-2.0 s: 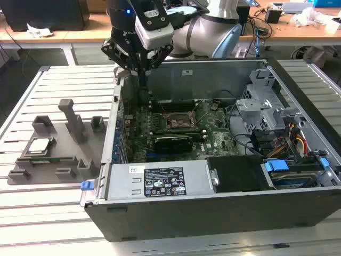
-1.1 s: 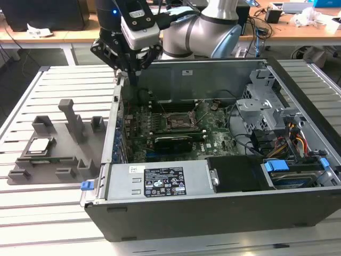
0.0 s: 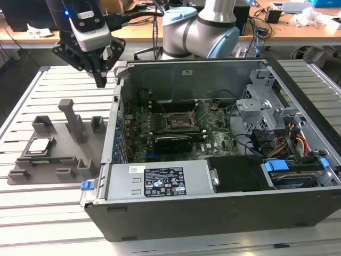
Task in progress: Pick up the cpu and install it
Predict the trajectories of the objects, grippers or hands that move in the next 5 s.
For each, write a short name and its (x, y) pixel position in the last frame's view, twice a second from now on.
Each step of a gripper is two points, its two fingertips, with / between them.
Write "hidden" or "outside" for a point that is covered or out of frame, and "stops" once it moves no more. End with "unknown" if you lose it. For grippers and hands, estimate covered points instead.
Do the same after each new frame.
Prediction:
gripper: (103, 90)/(103, 90) (94, 91)/(94, 91) (86, 91)/(86, 91) (77, 91)/(77, 92) (68, 92)/(68, 92) (58, 92)/(58, 92) (50, 93)/(50, 93) (43, 93)/(42, 93) (35, 94)/(35, 94) (26, 94)/(26, 94) (16, 95)/(16, 95)

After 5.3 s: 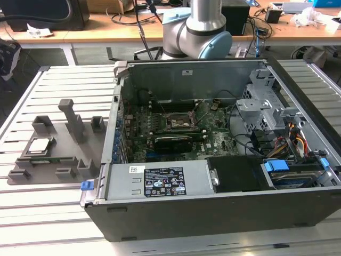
gripper: (11, 95)/(11, 95) (8, 92)/(8, 92) (8, 86)/(8, 86) (7, 85)/(7, 85) (6, 86)/(6, 86) (6, 86)/(6, 86) (6, 86)/(6, 86) (12, 85)/(1, 86) (18, 83)/outside (20, 83)/outside (20, 83)/outside

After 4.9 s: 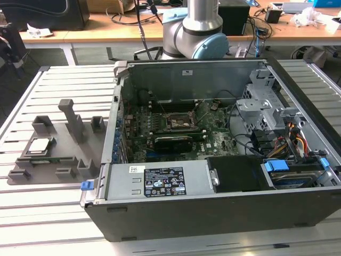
gripper: (20, 83)/outside (21, 85)/outside (23, 89)/outside (25, 91)/outside (26, 93)/outside (27, 95)/outside (28, 96)/outside (28, 97)/outside (29, 98)/outside stops

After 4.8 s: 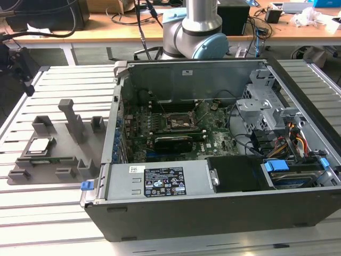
gripper: (30, 100)/outside (31, 101)/outside (31, 102)/(1, 105) (32, 103)/(2, 106) (33, 105)/(3, 107) (33, 106)/(3, 108) (34, 107)/(4, 109) (35, 108)/(5, 111) (36, 110)/(6, 112) stops

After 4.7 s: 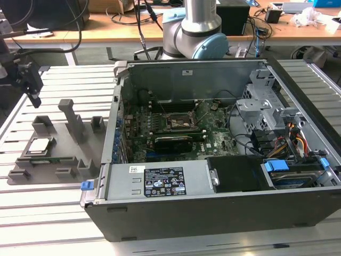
gripper: (37, 111)/(7, 113) (37, 112)/(8, 114) (38, 113)/(9, 115) (39, 114)/(10, 117) (40, 117)/(12, 119) (42, 120)/(14, 122) (42, 124)/(14, 127) (43, 127)/(15, 130) (43, 129)/(16, 131) stops

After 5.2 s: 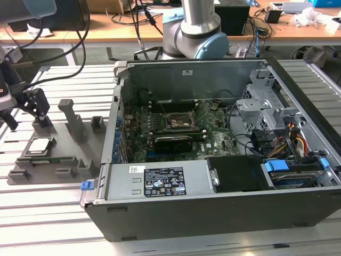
gripper: (43, 131)/(16, 133) (43, 131)/(16, 133) (44, 132)/(16, 134) (44, 133)/(17, 135) (45, 134)/(18, 136) (46, 135)/(19, 137) (46, 136)/(20, 138) (47, 137)/(20, 139) (47, 138)/(21, 140) (48, 139)/(22, 141) (49, 140)/(23, 142)

